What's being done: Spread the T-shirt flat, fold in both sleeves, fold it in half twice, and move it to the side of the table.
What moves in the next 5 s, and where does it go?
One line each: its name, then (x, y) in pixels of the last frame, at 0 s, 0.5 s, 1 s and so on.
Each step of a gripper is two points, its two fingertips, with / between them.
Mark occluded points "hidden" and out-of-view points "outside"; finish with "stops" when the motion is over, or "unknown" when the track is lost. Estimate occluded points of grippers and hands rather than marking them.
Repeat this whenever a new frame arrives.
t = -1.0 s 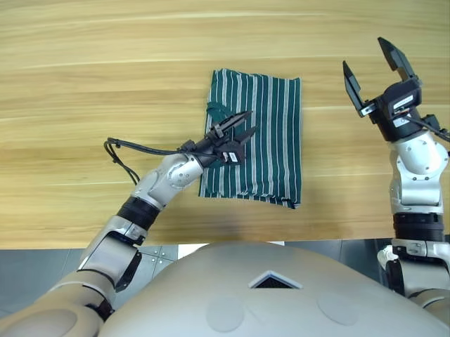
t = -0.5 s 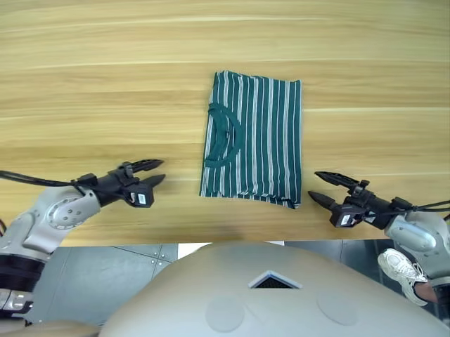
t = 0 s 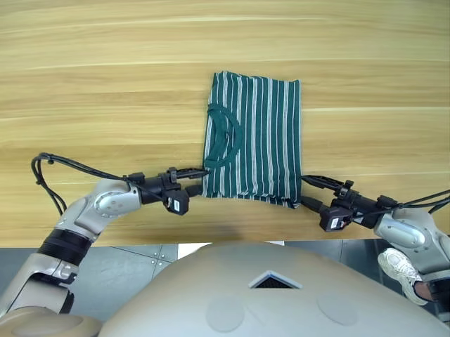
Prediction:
green striped T-shirt: (253, 138) (253, 141) (254, 142) (254, 143) (254, 129) (255, 110) (248, 100) (243, 89) (248, 85) (263, 83) (320, 88)
left gripper: (210, 172)/(205, 189) (212, 180)/(208, 196) (215, 187)/(212, 192) (217, 189)/(214, 191) (218, 155)/(216, 158) (211, 101)/(211, 105) (200, 73)/(203, 79) (176, 49)/(189, 67) (149, 61)/(165, 74) (123, 74)/(142, 81) (102, 92)/(121, 93)
right gripper: (297, 199)/(301, 177) (295, 203)/(297, 185) (295, 197)/(294, 192) (297, 195)/(296, 192) (303, 155)/(304, 152) (308, 94)/(310, 90) (289, 67)/(295, 58) (282, 57)/(303, 30) (265, 62)/(291, 40) (249, 66)/(277, 48) (230, 68)/(254, 47)

